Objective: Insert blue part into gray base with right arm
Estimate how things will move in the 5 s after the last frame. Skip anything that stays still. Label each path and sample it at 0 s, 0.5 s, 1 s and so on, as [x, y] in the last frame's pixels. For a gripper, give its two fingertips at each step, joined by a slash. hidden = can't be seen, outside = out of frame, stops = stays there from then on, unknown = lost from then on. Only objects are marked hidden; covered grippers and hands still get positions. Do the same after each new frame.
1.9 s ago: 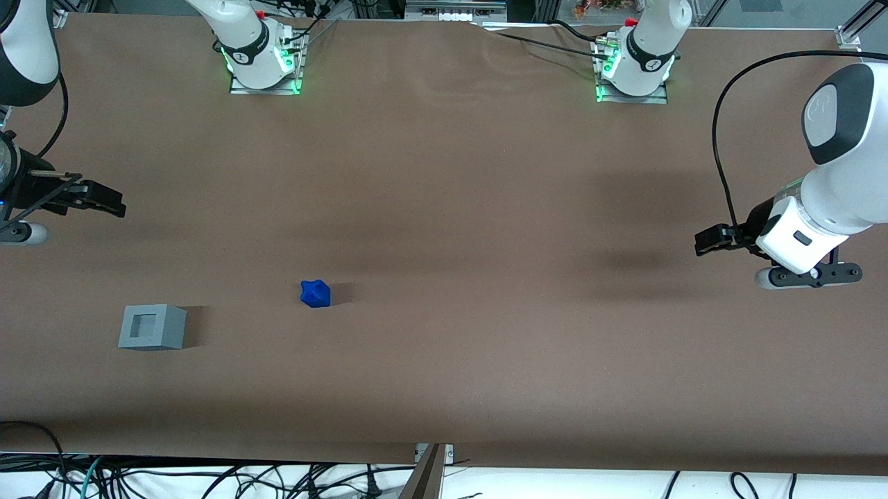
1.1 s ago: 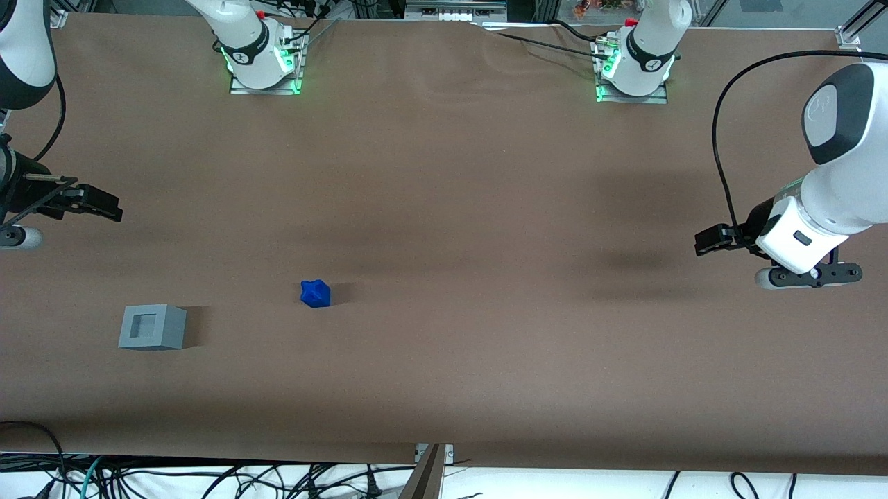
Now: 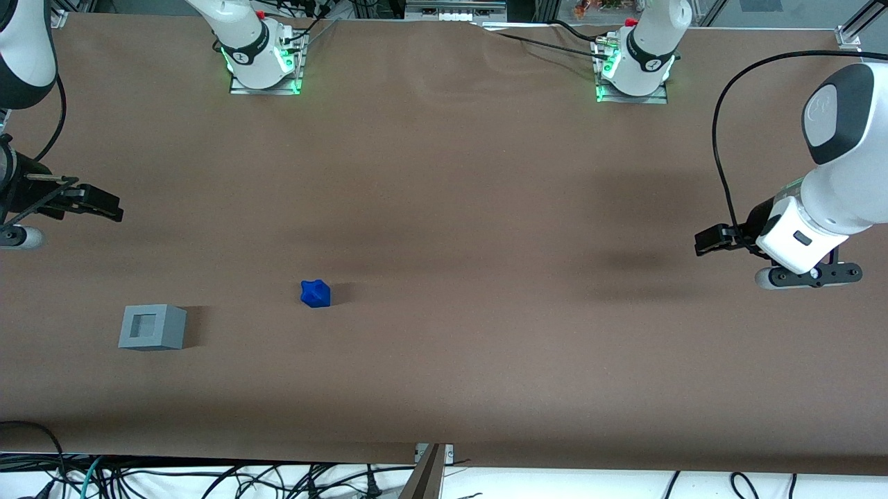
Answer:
blue part: [316, 294] [316, 294] [316, 294] [316, 294] [316, 294] [316, 294] [316, 294] [317, 295] [312, 296] [250, 304] [188, 312]
gripper: [65, 214]/[118, 216] [65, 214]/[118, 216] [65, 214]/[118, 216] [77, 219]/[128, 220] [147, 257]/[192, 255] [259, 285]/[300, 286] [284, 298]/[323, 298] [293, 296]/[331, 295] [306, 294]/[326, 294] [233, 321]/[256, 321] [147, 322]/[171, 323]

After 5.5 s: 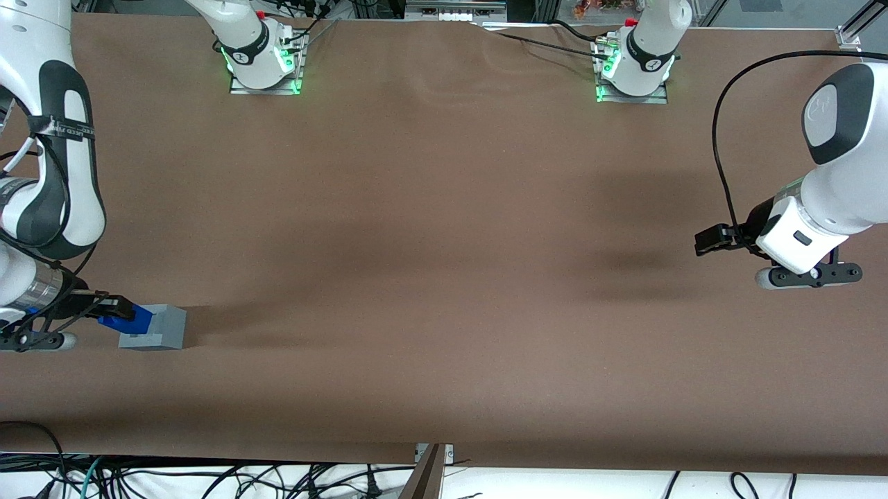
gripper: [111, 316]/[134, 316] [117, 314]/[140, 312] [113, 313]/[135, 310] [114, 315]/[136, 312] [114, 319]/[137, 316] [117, 323]/[139, 319] [117, 323]/[139, 319] [121, 319]/[142, 315] [122, 318]/[144, 314] [110, 328]/[151, 318] [87, 309]/[130, 303]

